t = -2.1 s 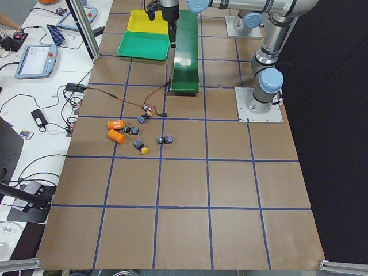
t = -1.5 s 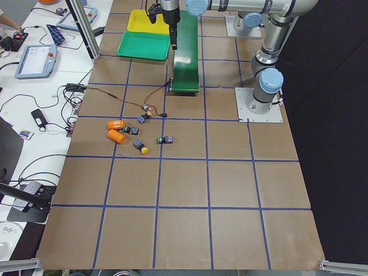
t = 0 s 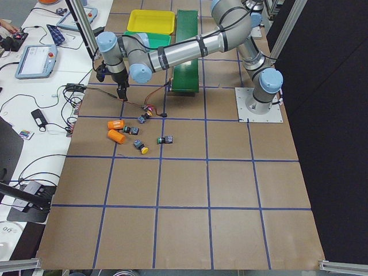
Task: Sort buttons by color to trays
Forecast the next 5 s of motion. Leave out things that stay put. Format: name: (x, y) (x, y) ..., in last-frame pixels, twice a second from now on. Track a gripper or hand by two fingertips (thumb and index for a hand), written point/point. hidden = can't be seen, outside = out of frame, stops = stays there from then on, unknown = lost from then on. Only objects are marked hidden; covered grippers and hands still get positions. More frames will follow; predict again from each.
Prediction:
orange cylinder with white lettering: (116, 125) (116, 125) (116, 125) (120, 118) (125, 110) (147, 84) (165, 75) (180, 71) (185, 70) (187, 69) (187, 68)
robot's left gripper: (126, 101)/(128, 88) (115, 121)/(118, 108) (115, 126)/(118, 113) (118, 127)/(120, 116) (123, 117)/(125, 110) (145, 87)/(148, 81) (173, 75)/(178, 70) (179, 74)/(186, 70) (179, 75)/(188, 70) (163, 80)/(175, 72) (134, 106)/(144, 95)

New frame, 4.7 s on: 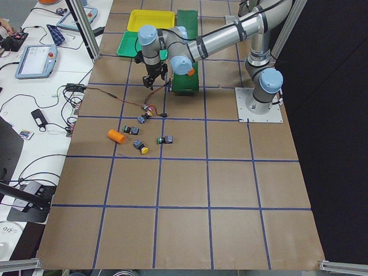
orange cylinder with white lettering: (187, 69) (187, 67) (187, 65) hidden hidden hidden hidden (187, 55) hidden hidden (187, 48)
plain orange cylinder: (116, 136) (116, 136) (116, 136) (119, 129) (123, 114) (128, 99) (152, 81) (173, 65) (179, 68) (185, 71) hidden
robot's left gripper: (153, 88)/(164, 79) (123, 118)/(132, 106) (106, 139)/(114, 126) (111, 145)/(119, 132) (118, 134)/(122, 126) (127, 102)/(133, 95) (154, 74)/(160, 68) (171, 70)/(178, 66) (181, 76)/(187, 72) (174, 77)/(186, 70) (144, 95)/(158, 86)

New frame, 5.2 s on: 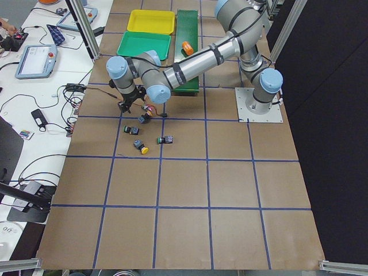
orange cylinder with white lettering: (187, 48) (187, 46) (187, 44) (187, 42) (187, 40) hidden hidden hidden (187, 33) (187, 32) (187, 30)
plain orange cylinder: hidden hidden (189, 64) (189, 62) (189, 61) hidden hidden hidden hidden hidden (189, 49)
green push button: (131, 131) (131, 131) (132, 129) (142, 111) (153, 93) (167, 81) (183, 75) hidden hidden hidden (183, 69)
robot's left gripper: (131, 110)/(144, 99) (128, 131)/(137, 117) (133, 136)/(138, 122) (136, 133)/(138, 127) (148, 102)/(150, 96) (179, 83)/(181, 77) (188, 80)/(190, 75) (182, 80)/(183, 71) (163, 96)/(162, 83) (137, 128)/(140, 114) (134, 150)/(138, 135)

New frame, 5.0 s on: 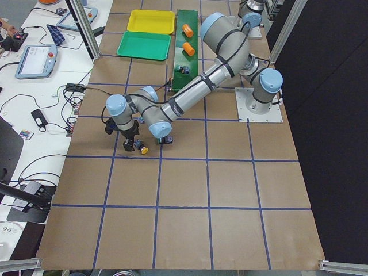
orange cylinder with white lettering: (187, 30) (187, 29) (187, 27) (187, 26) (187, 25) (187, 23) (187, 22) (187, 20) (187, 19) stops
plain orange cylinder: (189, 49) (187, 47) (186, 46) (186, 44) (186, 42) (186, 41) (186, 39) (186, 38) hidden hidden (186, 32)
green push button: (183, 70) (183, 67) (183, 65) (183, 63) (183, 62) hidden hidden hidden hidden hidden (184, 50)
yellow push button: (141, 147) (144, 145) (147, 143) (148, 142) (148, 139) (152, 123) (155, 108) (166, 87) (178, 78) (184, 72) (185, 69)
human hand: (14, 28)/(15, 33) (24, 17)/(26, 17) (32, 7)/(37, 2) outside outside outside outside outside outside outside outside
robot's left gripper: (133, 149)/(138, 135) (138, 155)/(142, 140) (139, 152)/(143, 138) (140, 152)/(145, 137) (142, 150)/(145, 136) (145, 140)/(146, 135) (145, 116)/(145, 111) (164, 86)/(164, 82) (181, 75)/(181, 70) (174, 74)/(174, 68) (149, 90)/(148, 77)

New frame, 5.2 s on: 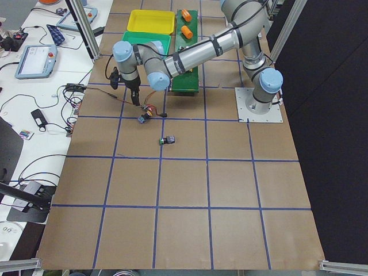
orange cylinder with white lettering: (186, 15) (186, 13) (186, 12) (186, 11) (186, 9) (186, 8) (186, 7) (184, 5) (181, 5) (177, 6) (175, 6)
plain orange cylinder: (186, 32) (186, 30) (187, 28) (187, 27) (187, 25) (187, 24) (187, 23) hidden hidden (187, 17) (187, 16)
green push button: (184, 50) (184, 48) (184, 46) (184, 45) hidden hidden hidden hidden hidden (158, 30) (156, 33)
yellow push button: (185, 68) (185, 66) (185, 65) (185, 63) hidden hidden hidden hidden hidden (186, 51) (186, 50)
yellow push button: (145, 117) (145, 117) (145, 117) (145, 117) (152, 105) (161, 87) (172, 75) (182, 70) hidden hidden hidden
robot's left gripper: (139, 105)/(138, 92) (140, 122)/(140, 109) (142, 123)/(141, 110) (144, 123)/(144, 112) (145, 119)/(145, 112) (154, 99)/(154, 92) (174, 77)/(175, 71) (180, 75)/(182, 69) (171, 80)/(174, 68) (160, 107)/(160, 93) (164, 136)/(161, 121)
robot's right gripper: (188, 0)/outside (187, 1)/outside (187, 3)/outside (182, 3)/outside (176, 15)/(178, 7) (176, 29)/(178, 22) (181, 38)/(184, 31) (184, 41)/(186, 35) (184, 39)/(185, 35) (167, 30)/(169, 27) (151, 38)/(153, 34)

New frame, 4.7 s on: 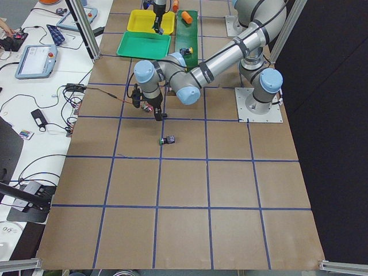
plain orange cylinder: (187, 17) (187, 16) (187, 14) (187, 12) (187, 11) (187, 10) (187, 8) (187, 7) hidden hidden (184, 3)
green push button: (158, 30) (154, 35) (150, 41) (148, 44) stops
yellow push button: (186, 51) (186, 50) (186, 48) hidden hidden hidden hidden hidden hidden (186, 37) hidden
yellow push button: hidden hidden (181, 63) hidden hidden hidden hidden hidden hidden (181, 51) (181, 49)
green push button: (167, 140) (167, 141) (167, 141) (167, 128) (165, 102) (168, 87) (175, 79) (181, 72) (181, 70) (181, 68) (181, 66)
robot's left gripper: (161, 119)/(159, 105) (166, 141)/(163, 127) (171, 149)/(169, 135) (174, 142)/(173, 136) (168, 113)/(168, 107) (174, 84)/(174, 78) (182, 76)/(182, 71) (185, 74)/(184, 66) (178, 57)/(178, 46) (178, 44)/(178, 32) (174, 46)/(174, 34)
robot's right gripper: (158, 33)/(160, 30) (150, 38)/(152, 33) (158, 27)/(161, 19) (171, 16)/(174, 8) (174, 21)/(176, 14) (181, 30)/(182, 23) (183, 36)/(184, 29) (183, 39)/(184, 31) (183, 38)/(184, 35) (182, 34)/(182, 31) (172, 22)/(173, 20)

